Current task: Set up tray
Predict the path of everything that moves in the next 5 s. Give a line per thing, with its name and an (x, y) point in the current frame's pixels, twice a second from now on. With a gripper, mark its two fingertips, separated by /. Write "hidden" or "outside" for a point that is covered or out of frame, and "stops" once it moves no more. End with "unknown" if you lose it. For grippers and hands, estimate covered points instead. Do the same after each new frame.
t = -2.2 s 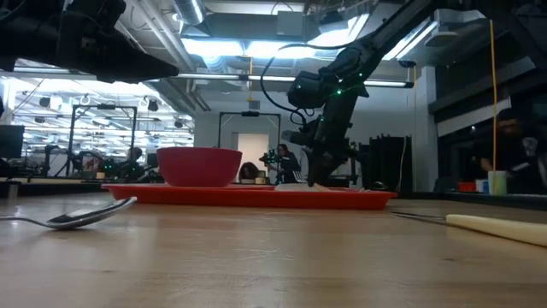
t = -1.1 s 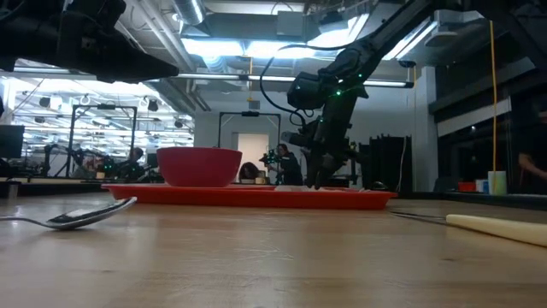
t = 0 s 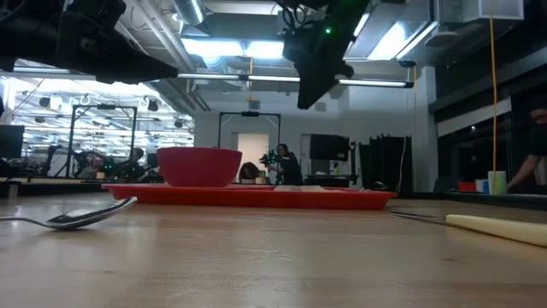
spoon with teal handle: (53, 217) (53, 217) (53, 217) (53, 217) (53, 217) (53, 217) (53, 217) (53, 217) (49, 218) (38, 220) (28, 222)
robot's left gripper: (175, 71)/(175, 71) (145, 82)/(145, 82) (119, 86)/(118, 86) (97, 106)/(92, 103) (117, 112)/(91, 101) (140, 150)/(107, 138) (146, 176)/(107, 165) (148, 208)/(108, 200) (149, 215)/(107, 206) (131, 219)/(104, 213) (84, 209)/(83, 209)
robot's right gripper: (301, 109)/(305, 109) (296, 127)/(300, 128) (300, 134)/(304, 136) (297, 130)/(301, 132) (297, 130)/(301, 132) (299, 135)/(303, 137) (299, 136)/(303, 138) (299, 135)/(302, 137) stops

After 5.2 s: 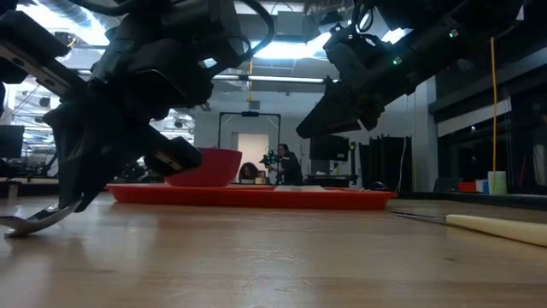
spoon with teal handle: (24, 222) (107, 173) (176, 127) (204, 115) (227, 110) (250, 104) stops
robot's left gripper: (80, 209)/(79, 209) (114, 149)/(114, 149) (137, 111)/(137, 111) (177, 88)/(177, 88) (208, 85)/(207, 85) (218, 78)/(218, 78) (218, 78)/(218, 78) (217, 79)/(217, 79) (216, 83)/(216, 83) stops
robot's right gripper: (297, 132)/(300, 134) (297, 131)/(300, 134) (293, 123)/(297, 126) (274, 66)/(279, 66) (268, 69)/(272, 68) (259, 64)/(266, 62) (246, 78)/(258, 73) (243, 104)/(255, 96) (245, 106)/(257, 97) (247, 109)/(257, 99) (251, 113)/(258, 105)

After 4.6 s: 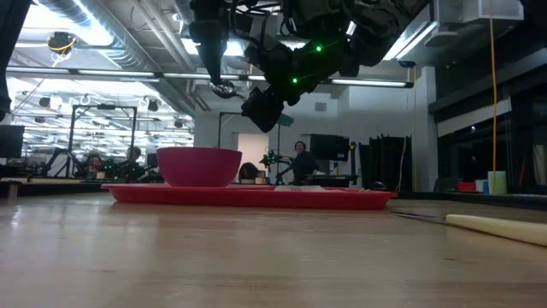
spoon with teal handle: (254, 104) (255, 103) (255, 102) (256, 102) (256, 102) (254, 98) (255, 100) (266, 93) (282, 105) (287, 123) (290, 142)
robot's left gripper: (216, 83)/(216, 83) (216, 83)/(216, 83) (216, 83)/(216, 83) (215, 82)/(215, 82) (214, 82)/(214, 82) (213, 69)/(213, 69) (209, 65)/(209, 65) (201, 58)/(201, 58) (213, 38)/(213, 38) (189, 55)/(189, 55) (178, 68)/(178, 68)
robot's right gripper: (249, 113)/(258, 103) (251, 112)/(258, 104) (250, 108)/(257, 101) (253, 106)/(256, 103) (253, 107)/(256, 103) (252, 103)/(255, 100) (253, 105)/(256, 102) (259, 97)/(263, 94) (279, 108)/(283, 107) (276, 115)/(281, 116) (282, 132)/(287, 134)

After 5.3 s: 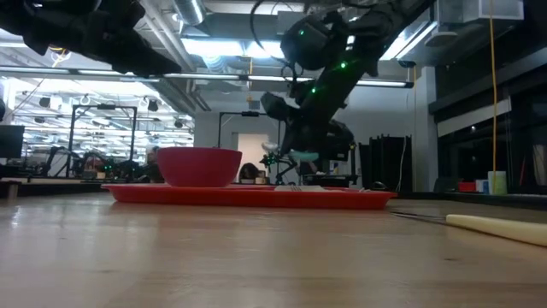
spoon with teal handle: (291, 153) (296, 167) (301, 180) (300, 186) stops
robot's left gripper: (178, 68)/(178, 68) (178, 68)/(178, 68) (178, 68)/(178, 68) (178, 68)/(178, 68) (178, 68)/(178, 68) (178, 68)/(178, 68) (178, 69)/(178, 69) (178, 68)/(178, 68) (180, 57)/(180, 57) (175, 38)/(175, 38) (173, 36)/(173, 36)
robot's right gripper: (282, 154)/(287, 156) (287, 176)/(292, 177) (293, 183)/(299, 185) (293, 190)/(298, 191) (292, 191)/(297, 192) (291, 190)/(301, 192) (289, 181)/(297, 182) (305, 136)/(312, 138) (333, 83)/(336, 85) (406, 65)/(406, 65) (505, 97)/(506, 97)

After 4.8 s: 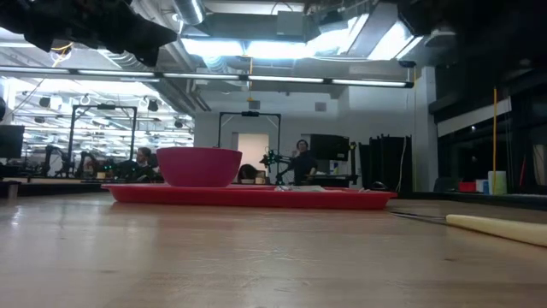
knife with cream handle: (480, 225) (480, 225) (480, 225) (480, 225) (480, 225) (480, 225) (479, 226) (468, 225) (460, 193) (405, 133) (362, 118)
robot's left gripper: (173, 36)/(173, 36) (173, 37)/(173, 36) (173, 38)/(173, 38) (173, 38)/(172, 38) (170, 47)/(170, 47) stops
robot's right gripper: (466, 98)/(466, 98) (495, 58)/(496, 59) (463, 77)/(465, 77) (477, 122)/(502, 123) (473, 204)/(504, 198) (455, 234)/(488, 228) (451, 237)/(476, 235) (452, 235)/(461, 235) (444, 197)/(451, 198) (382, 103)/(384, 107) (341, 104)/(342, 108)

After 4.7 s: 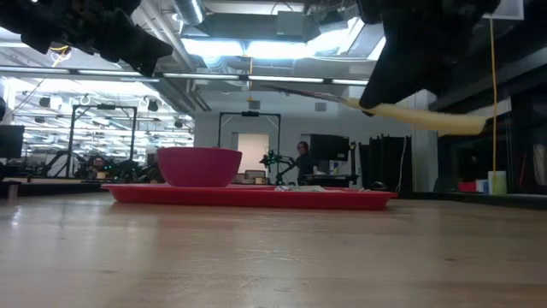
knife with cream handle: (383, 110) (349, 123) (321, 122) (307, 113) (306, 115) (318, 129) (329, 146) (328, 170) (336, 178) (334, 180) (332, 186)
robot's left gripper: (169, 49)/(169, 49) (169, 49)/(169, 49) (174, 48)/(174, 48) (196, 56)/(196, 56) (203, 73)/(203, 73) stops
robot's right gripper: (364, 104)/(366, 108) (326, 106)/(327, 109) (304, 105)/(304, 107) (298, 106)/(299, 108) (296, 115)/(298, 117) (317, 131)/(321, 133) (325, 147)/(329, 148) (323, 170)/(327, 170) (332, 179)/(336, 180) (331, 182)/(335, 182) (327, 188)/(331, 188)

